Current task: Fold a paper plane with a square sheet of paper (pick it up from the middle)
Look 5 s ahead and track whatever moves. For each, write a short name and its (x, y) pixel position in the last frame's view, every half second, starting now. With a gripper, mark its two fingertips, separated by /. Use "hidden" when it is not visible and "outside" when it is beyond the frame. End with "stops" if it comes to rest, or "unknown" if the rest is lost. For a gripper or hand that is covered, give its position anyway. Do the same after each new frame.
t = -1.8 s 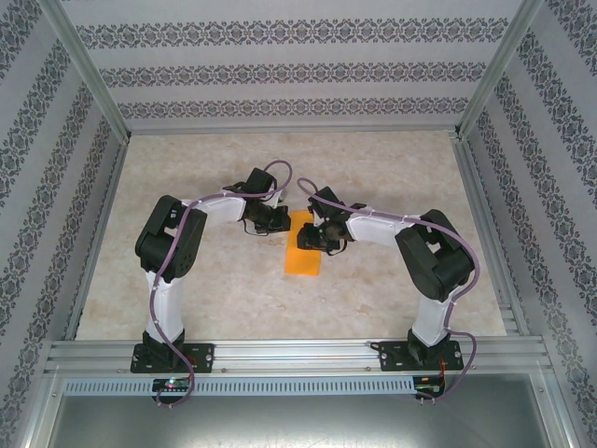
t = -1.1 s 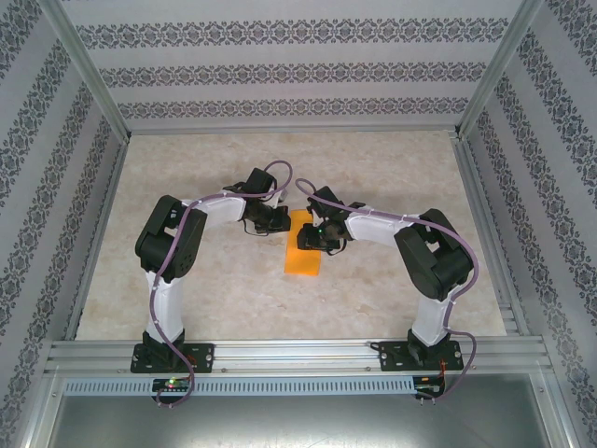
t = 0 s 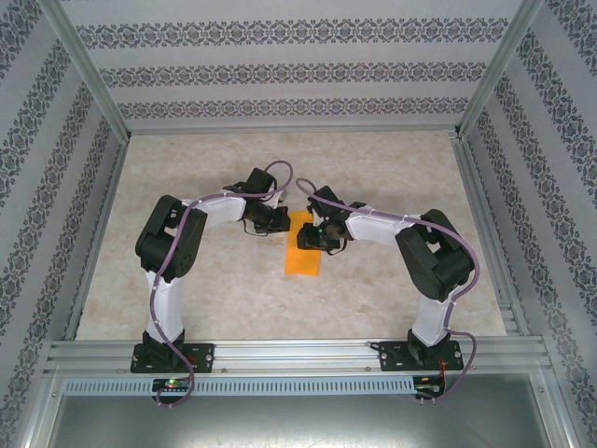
robot's right gripper: (302, 245)/(312, 246) (302, 246)/(312, 247) (301, 247)/(311, 247) (296, 245)/(306, 246) (293, 253)/(303, 255) stops

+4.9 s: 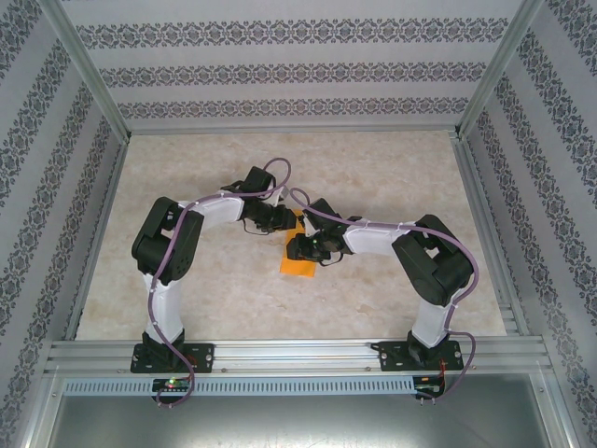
robot's right gripper: (290, 255)/(300, 256) (293, 255)/(302, 256) (295, 253)/(305, 254) (297, 255)/(307, 257) (300, 258)/(310, 259) (300, 258)/(310, 259) (299, 257)/(310, 258) (302, 255)/(312, 256) (307, 258)/(318, 259) stops

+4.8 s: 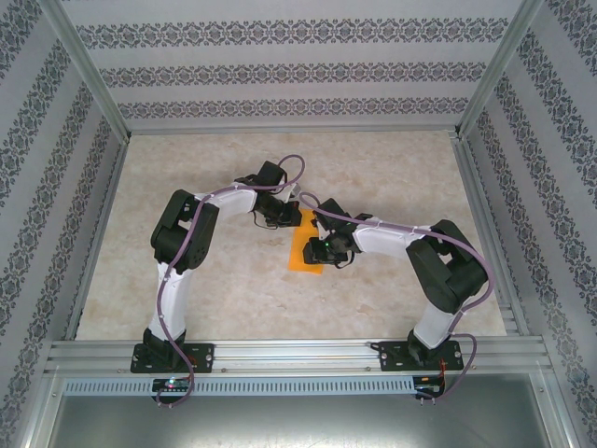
robot's left gripper: (300, 225)/(300, 225) (299, 225)/(302, 225) (292, 221)/(301, 221) (292, 232)/(294, 232) (297, 241)/(298, 241) stops
robot's right gripper: (309, 260)/(319, 260) (310, 261)/(320, 260) (310, 261)/(320, 260) (310, 261)/(319, 260) (309, 259)/(318, 260) (311, 250)/(319, 253) (310, 237)/(316, 240) (318, 240)/(320, 241) (319, 226)/(319, 226) (321, 229)/(321, 229) (326, 223)/(327, 223)

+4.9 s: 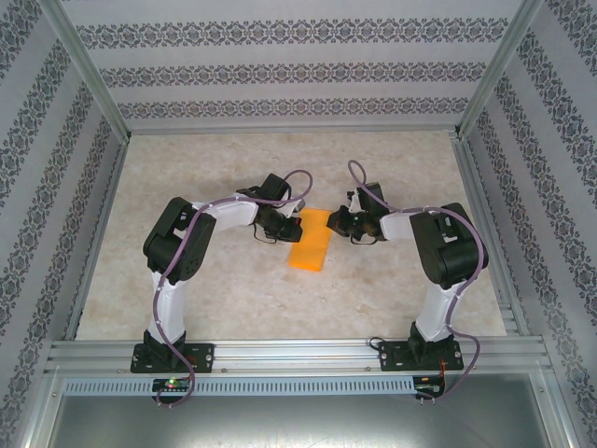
robot's right gripper: (328, 224)/(328, 224) (322, 216)/(322, 216) (330, 212)/(330, 212) (320, 224)/(320, 224) (319, 245)/(319, 245) (323, 253)/(323, 253) (314, 253)/(314, 254) (322, 265)/(322, 265) (309, 258)/(309, 258) (313, 269)/(313, 269) (321, 279)/(321, 279)

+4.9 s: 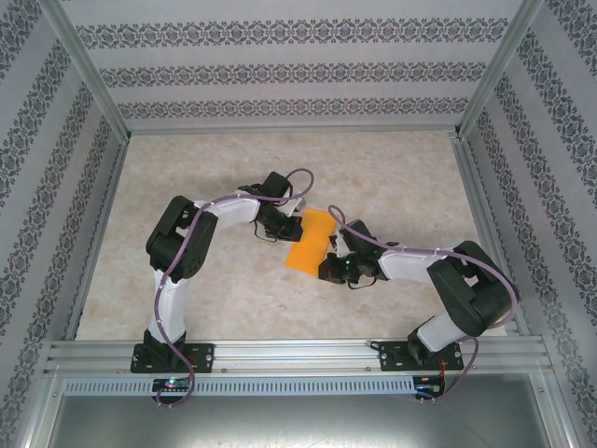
orange folded paper: (312, 242) (311, 242) (312, 242) (309, 241) (307, 240) (306, 239) (306, 239) (304, 239) (299, 240) (292, 242) (296, 246)
robot's left gripper: (298, 241)/(299, 241) (298, 241)/(299, 241) (298, 240)/(300, 240) (294, 238)/(301, 239) (295, 235)/(303, 236) (298, 232)/(305, 233) (297, 233)/(303, 233) (297, 232)/(303, 232) (278, 215)/(288, 214) (254, 213)/(266, 209) (254, 218)/(266, 213)
robot's right gripper: (319, 277)/(319, 277) (310, 259)/(311, 259) (315, 271)/(315, 271) (323, 265)/(324, 266) (326, 229)/(332, 234) (324, 219)/(332, 224) (324, 220)/(334, 225) (317, 216)/(324, 220) (311, 220)/(312, 220) (298, 221)/(298, 221) (305, 229)/(305, 229)

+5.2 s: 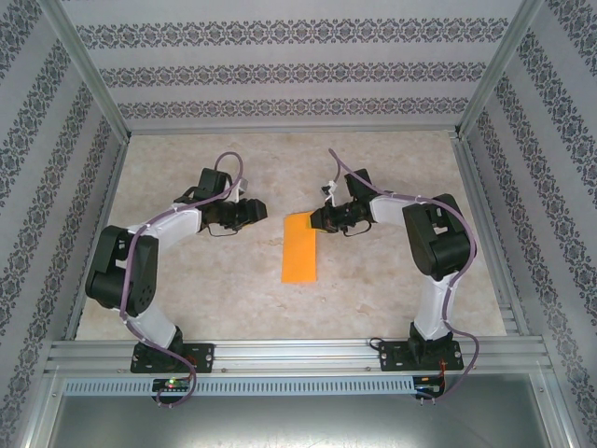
robot's left gripper: (256, 220)/(267, 215) (255, 222)/(266, 218) (254, 224)/(266, 219) (255, 224)/(267, 220) (260, 230)/(272, 225) (279, 233)/(290, 228) (287, 227)/(298, 223) (291, 227)/(303, 223) (294, 226)/(305, 222) (288, 225)/(300, 222) (282, 236)/(295, 233)
robot's right gripper: (307, 226)/(309, 227) (314, 232)/(319, 233) (318, 227)/(325, 226) (309, 251)/(312, 252) (310, 249)/(314, 249) (317, 235)/(323, 237) (317, 237)/(323, 239) (315, 234)/(323, 237) (310, 239)/(318, 241) (314, 240)/(321, 242) (315, 239)/(321, 242)

